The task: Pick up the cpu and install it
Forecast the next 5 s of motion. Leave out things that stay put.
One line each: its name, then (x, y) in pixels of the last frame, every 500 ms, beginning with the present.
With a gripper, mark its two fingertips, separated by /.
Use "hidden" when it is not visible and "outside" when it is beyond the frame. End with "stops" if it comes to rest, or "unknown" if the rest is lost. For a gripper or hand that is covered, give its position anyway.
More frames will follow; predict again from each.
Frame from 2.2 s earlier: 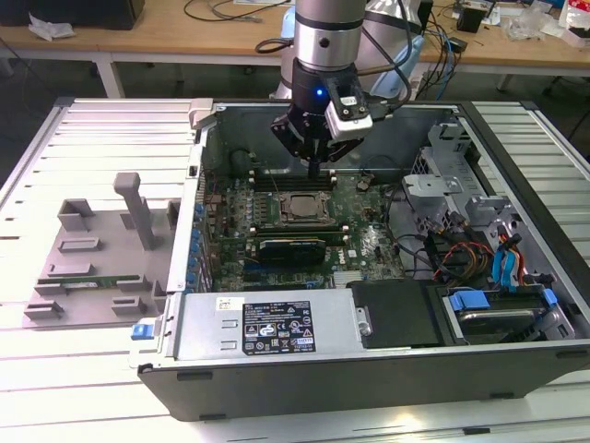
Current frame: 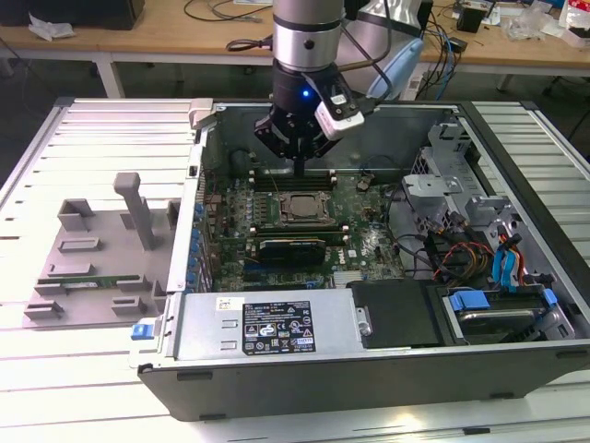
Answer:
gripper: (298, 177)/(298, 177) (292, 177)/(292, 177) (289, 177)/(288, 177) (286, 178)/(285, 178) (282, 178)/(282, 178) (276, 178)/(276, 178) (260, 169)/(260, 169) (263, 168)/(262, 168) (265, 168)/(265, 168) (268, 168)/(267, 168) (271, 168)/(270, 168)

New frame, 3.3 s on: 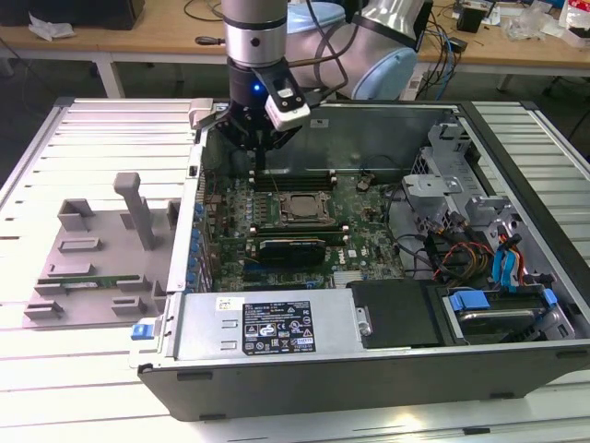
metal CPU socket lever: (274, 182) (275, 182) (276, 181) (277, 181) (278, 181) (280, 181) (288, 182) (298, 184) stops
gripper: (262, 168)/(261, 168) (264, 168)/(264, 168) (267, 168)/(267, 168) (270, 168)/(269, 168) (273, 168)/(272, 168) (276, 169)/(276, 169) (279, 169)/(279, 169) stops

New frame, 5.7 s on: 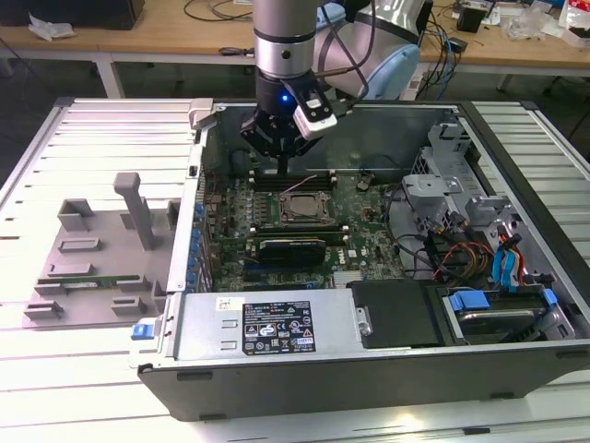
gripper: (282, 174)/(282, 174) (283, 179)/(283, 179) (288, 184)/(288, 184) (292, 184)/(292, 184) (296, 186)/(296, 186) (300, 188)/(299, 188) (304, 190)/(303, 190) (306, 190)/(306, 190) (307, 192)/(307, 192) (310, 193)/(310, 193) (312, 192)/(312, 192)

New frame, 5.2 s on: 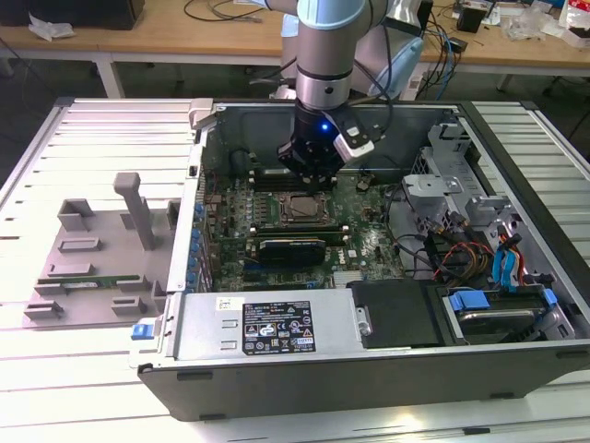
gripper: (313, 191)/(312, 191) (313, 191)/(313, 191) (314, 197)/(314, 197) (315, 203)/(314, 203) (316, 200)/(316, 200) (318, 193)/(317, 193) (318, 189)/(318, 189) (318, 189)/(318, 189) (318, 189)/(318, 189) (319, 192)/(318, 192) (320, 199)/(320, 199)

